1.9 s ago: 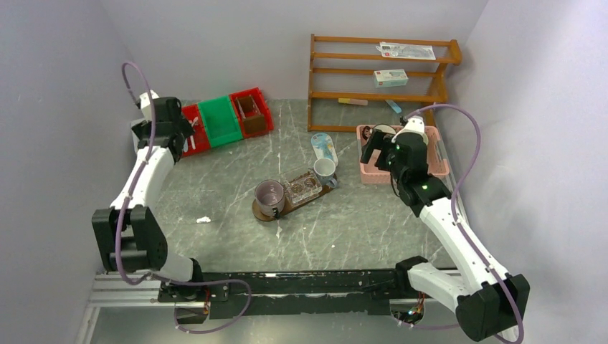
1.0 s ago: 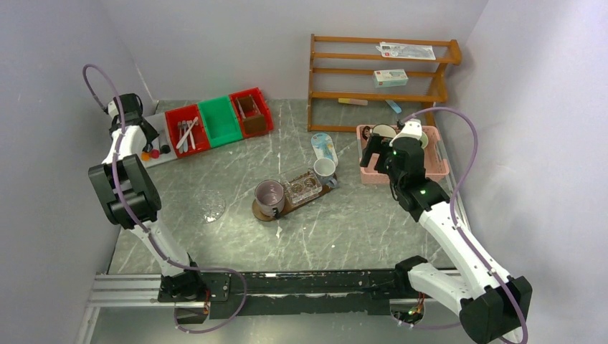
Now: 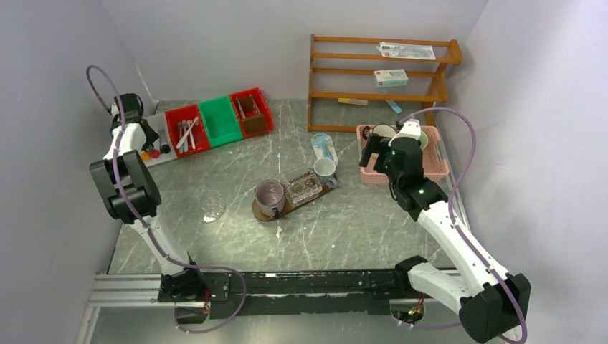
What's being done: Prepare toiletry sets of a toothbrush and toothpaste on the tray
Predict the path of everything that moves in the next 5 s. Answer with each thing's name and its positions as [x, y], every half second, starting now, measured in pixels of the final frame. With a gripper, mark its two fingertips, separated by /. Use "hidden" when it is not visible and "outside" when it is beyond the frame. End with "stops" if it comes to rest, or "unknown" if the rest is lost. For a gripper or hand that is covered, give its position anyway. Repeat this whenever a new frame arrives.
white toothpaste tube with dark cap: [152, 137] [149, 129] [156, 122] [189, 119] [250, 125] [279, 132] [293, 139] [295, 142] [297, 140] [304, 134] [310, 135]
robot's left gripper: [144, 148]/[152, 142] [136, 138]/[144, 132] [138, 133]/[145, 126] [185, 119]/[193, 114] [234, 127]/[241, 127] [257, 133]/[264, 135] [272, 141]/[278, 146] [274, 144]/[281, 149] [274, 146]/[281, 152] [251, 139]/[271, 151] [228, 132]/[256, 138]
robot's right gripper: [364, 150]/[392, 154] [361, 150]/[389, 154] [355, 147]/[382, 150] [336, 149]/[360, 149] [322, 142]/[342, 146] [309, 132]/[323, 143] [308, 122]/[315, 136] [308, 128]/[311, 135] [310, 130]/[310, 131] [319, 112]/[319, 112] [313, 124]/[313, 124]

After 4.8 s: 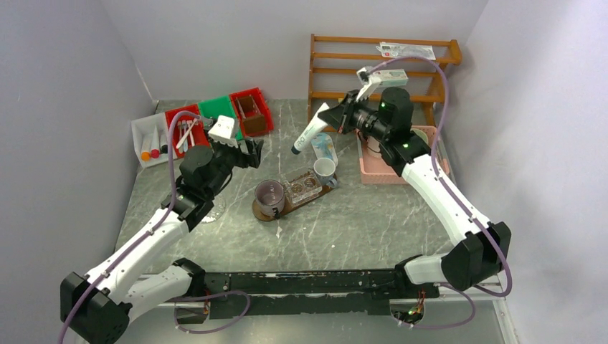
white toothpaste tube with dark cap: [311, 129] [309, 148] [307, 158] [305, 161] [306, 164] [305, 167] [304, 171] stops
robot's left gripper: [237, 132]/[262, 140] [212, 133]/[241, 133] [208, 136]/[237, 134] [208, 136]/[236, 134] [211, 136]/[239, 136] [214, 137]/[242, 137] stops
robot's right gripper: [319, 114]/[319, 114] [304, 137]/[304, 136] [302, 149]/[302, 148] [298, 153]/[298, 152] [302, 152]/[302, 151] [301, 152]/[301, 152] [300, 160]/[300, 159] [299, 165]/[299, 164] [296, 166]/[296, 165] [295, 167]/[295, 165] [300, 164]/[300, 163]

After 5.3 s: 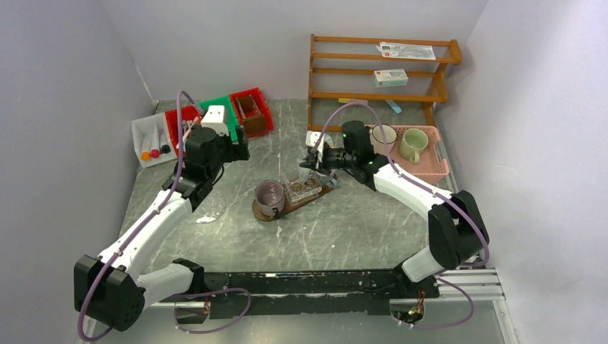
robot's right gripper: [299, 164]/[300, 163] [298, 164]/[298, 163] [297, 170]/[298, 162] [297, 167]/[298, 161] [293, 173]/[295, 161] [278, 184]/[281, 170] [277, 184]/[281, 172] [283, 181]/[284, 175] [284, 175]/[284, 175] [282, 169]/[282, 169] [292, 166]/[293, 166]

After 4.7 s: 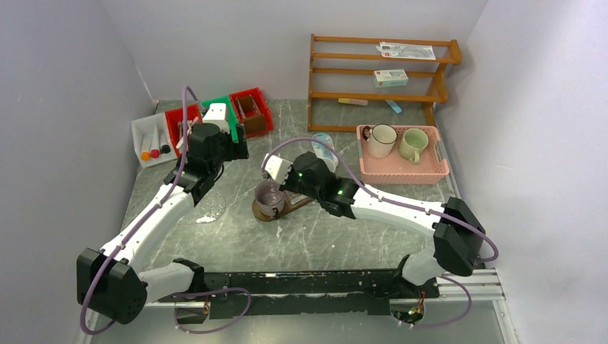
robot's left gripper: [217, 140]/[244, 140] [217, 140]/[245, 140] [217, 140]/[245, 141] [218, 140]/[245, 141] [218, 140]/[245, 141] [218, 140]/[245, 141] [218, 140]/[245, 141] [218, 141]/[246, 141] [218, 141]/[246, 141] [208, 142]/[235, 139] [173, 140]/[198, 132]
robot's right gripper: [286, 171]/[286, 171] [295, 162]/[296, 162] [297, 162]/[297, 162] [301, 162]/[301, 162] [300, 161]/[301, 161] [298, 161]/[299, 160] [300, 160]/[300, 159] [298, 161]/[303, 157] [297, 161]/[310, 151] [315, 154]/[339, 142] [329, 162]/[355, 151]

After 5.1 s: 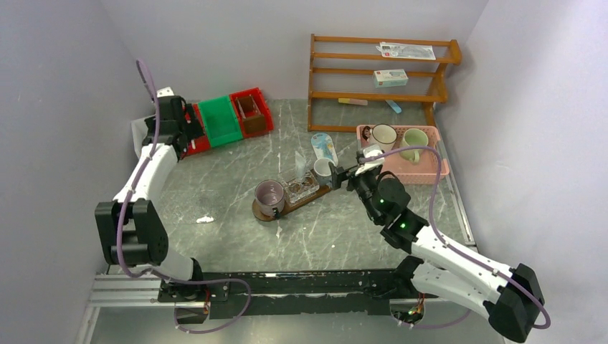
white toothpaste tube with red cap: hidden [155, 142] [155, 142] [155, 142] [154, 140] [155, 132] [180, 123] [227, 122] [261, 142] [273, 158] [276, 165]
robot's left gripper: [169, 140]/[194, 131] [147, 136]/[164, 129] [149, 141]/[160, 138] [151, 143]/[160, 140] [151, 140]/[156, 139] [147, 131]/[151, 130] [179, 123]/[182, 122] [231, 123]/[233, 124] [258, 142]/[260, 143] [270, 158]/[271, 161] [274, 165]/[274, 168]
robot's right gripper: [330, 161]/[357, 151] [338, 161]/[365, 153] [337, 161]/[365, 153] [336, 162]/[364, 154] [335, 163]/[363, 154] [332, 164]/[359, 154] [324, 165]/[349, 150] [309, 160]/[331, 141] [288, 161]/[305, 137] [289, 162]/[297, 135] [284, 165]/[285, 145]

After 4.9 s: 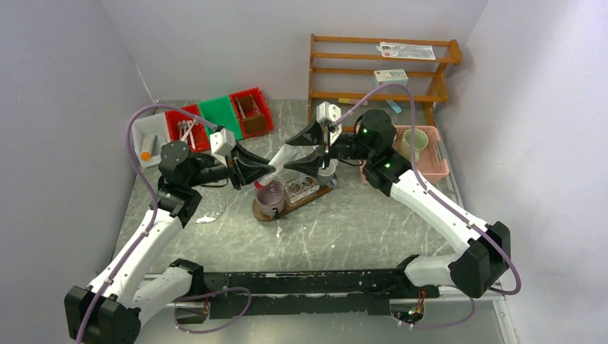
white toothpaste tube with red cap: [276, 164] [276, 166] [278, 153] [284, 156] [291, 160] [292, 167] [291, 172] [291, 175] stops
robot's left gripper: [274, 165]/[274, 168] [274, 168]/[275, 171] [257, 144]/[269, 160] [223, 132]/[248, 140] [200, 136]/[230, 136] stops
robot's right gripper: [284, 165]/[285, 143] [284, 160]/[283, 159] [284, 148]/[284, 147] [288, 148]/[288, 147] [291, 152]/[291, 151] [290, 159]/[290, 158] [289, 163]/[289, 162] [289, 167]/[289, 167] [288, 168]/[288, 166] [286, 172]/[287, 169] [285, 172]/[286, 165]

